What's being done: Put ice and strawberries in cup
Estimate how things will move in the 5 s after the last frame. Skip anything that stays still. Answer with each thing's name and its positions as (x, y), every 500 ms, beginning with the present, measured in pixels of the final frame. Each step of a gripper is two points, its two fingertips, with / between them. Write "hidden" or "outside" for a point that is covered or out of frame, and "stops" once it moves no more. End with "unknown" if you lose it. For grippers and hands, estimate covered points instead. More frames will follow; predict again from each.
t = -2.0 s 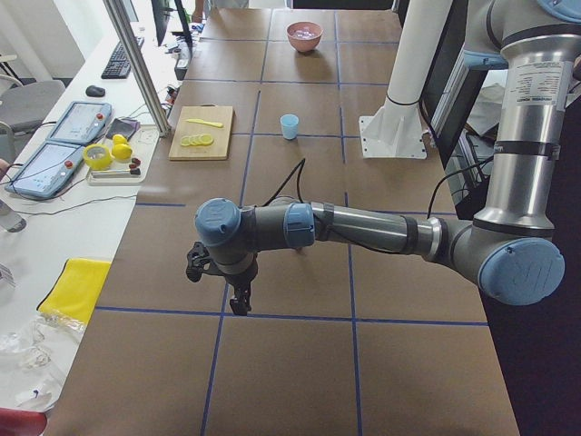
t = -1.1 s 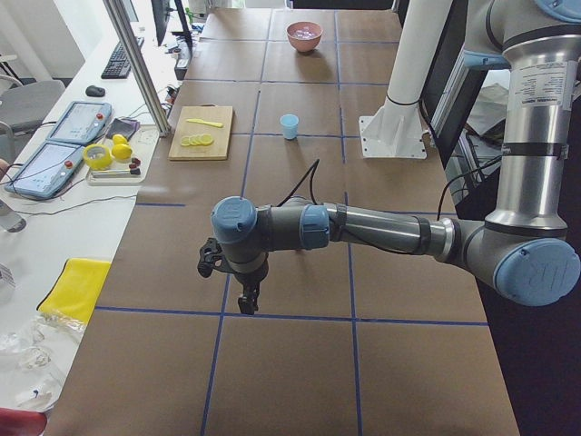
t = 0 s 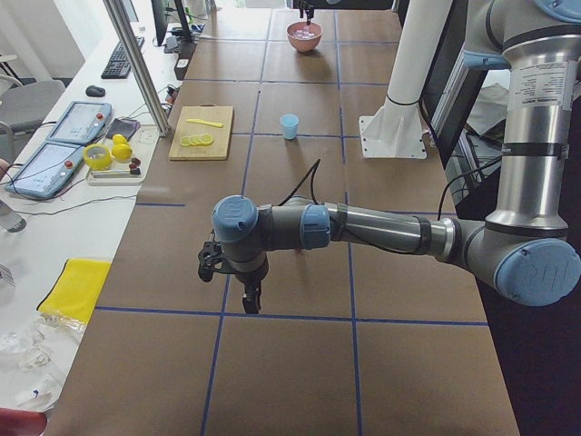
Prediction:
clear ice cube: (307, 34) (307, 34) (307, 34) (307, 34) (307, 34) (307, 34) (307, 33) (305, 26) (299, 28) (290, 38) (289, 63)
left gripper: (250, 312)/(257, 310) (248, 310)/(255, 308) (246, 308)/(254, 306) (246, 306)/(253, 303) (245, 303)/(252, 301) (244, 301)/(252, 298) (244, 299)/(251, 296) (245, 297)/(252, 294) (244, 294)/(251, 292) (242, 292)/(249, 290) (241, 289)/(248, 288)
right gripper: (302, 19)/(309, 25) (302, 21)/(309, 27) (302, 23)/(310, 29) (302, 25)/(310, 31) (302, 26)/(309, 31) (302, 28)/(309, 32) (304, 29)/(308, 31) (303, 23)/(306, 24) (297, 27)/(300, 28) (289, 37)/(292, 37) (288, 63)/(291, 62)

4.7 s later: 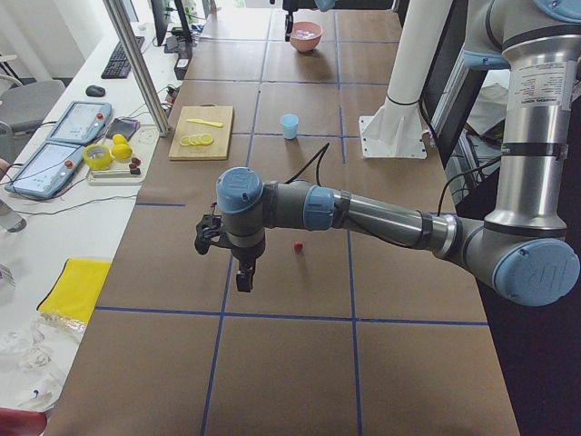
clear ice cube: (287, 41) (291, 75) (294, 109) (288, 118) hidden hidden hidden hidden hidden hidden hidden
left gripper: (241, 291)/(249, 289) (241, 289)/(248, 287) (240, 287)/(247, 285) (242, 284)/(249, 282) (243, 280)/(251, 278) (245, 276)/(252, 273) (246, 272)/(253, 269) (247, 269)/(254, 266) stops
right gripper: (286, 41)/(289, 40) (290, 75)/(292, 74) (293, 109)/(296, 108) (288, 118)/(290, 117) (285, 102)/(287, 101) (283, 83)/(285, 81) (280, 64)/(282, 62) (291, 44)/(293, 41) (300, 35)/(302, 33) (305, 34)/(306, 31) (305, 35)/(306, 32)

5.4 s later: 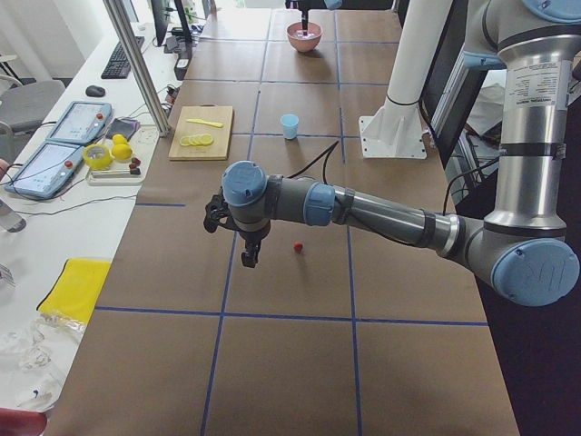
clear ice cube: (305, 35) (305, 35) (305, 35) (305, 35) (302, 36) (294, 40) (286, 43) (284, 80) (285, 104) (287, 112) (289, 118)
right gripper: (304, 36)/(306, 34) (304, 36)/(306, 34) (304, 36)/(306, 35) (304, 36)/(307, 35) (301, 37)/(304, 36) (293, 40)/(296, 40) (284, 43)/(288, 43) (282, 80)/(287, 80) (283, 103)/(288, 103) (285, 112)/(290, 111) (283, 108)/(289, 107)

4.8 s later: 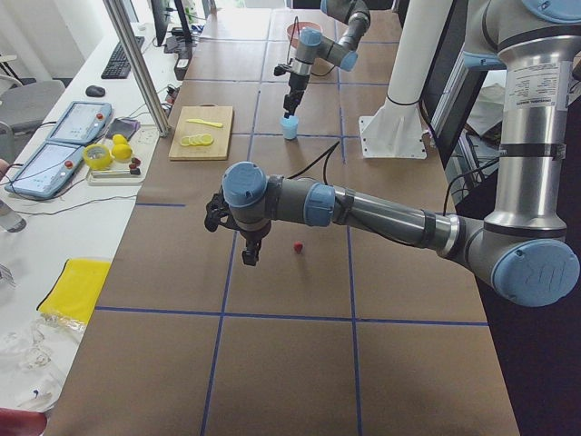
right gripper: (286, 117)/(291, 116) (278, 93)/(285, 92) (276, 70)/(283, 68) (287, 47)/(291, 45) (297, 26)/(300, 24) (297, 29)/(299, 26) (297, 32)/(299, 29) (298, 34)/(300, 31) (299, 35)/(301, 34) (294, 36)/(297, 35) (290, 36)/(292, 36)

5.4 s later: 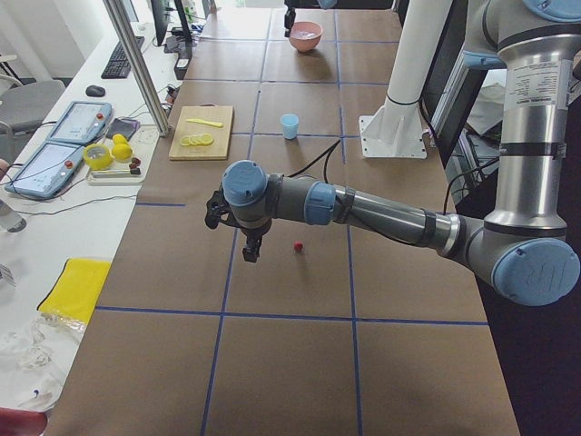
clear ice cube: (287, 36) (289, 70) (291, 104) hidden hidden hidden hidden hidden hidden hidden hidden
left gripper: (249, 261)/(256, 258) (249, 261)/(256, 259) (249, 262)/(256, 260) (251, 260)/(258, 257) (254, 258)/(260, 254) (260, 256)/(265, 253) (268, 256)/(272, 253) (275, 256)/(279, 252) (282, 257)/(285, 252) (288, 257)/(291, 252) (291, 252)/(294, 248)
right gripper: (286, 36)/(289, 36) (288, 70)/(291, 70) (289, 104)/(293, 103) (288, 113)/(294, 111) (287, 113)/(295, 110) (280, 96)/(290, 93) (267, 59)/(279, 57) (269, 43)/(279, 41) (275, 34)/(281, 32) (281, 24)/(283, 22) (281, 23)/(282, 20)

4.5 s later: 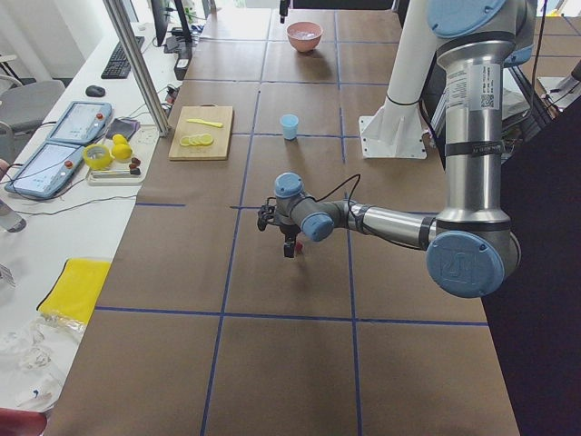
red strawberry: (298, 246) (298, 246) (298, 216) (298, 178) (298, 126) hidden hidden hidden hidden hidden hidden
left gripper: (289, 257)/(291, 252) (291, 251)/(295, 248) (292, 220)/(296, 217) (293, 181)/(296, 178) (294, 129)/(297, 127) (291, 123)/(294, 121) (288, 118)/(290, 116) (286, 117)/(289, 115) (285, 119)/(287, 116) (280, 130)/(282, 126) (271, 148)/(273, 144)

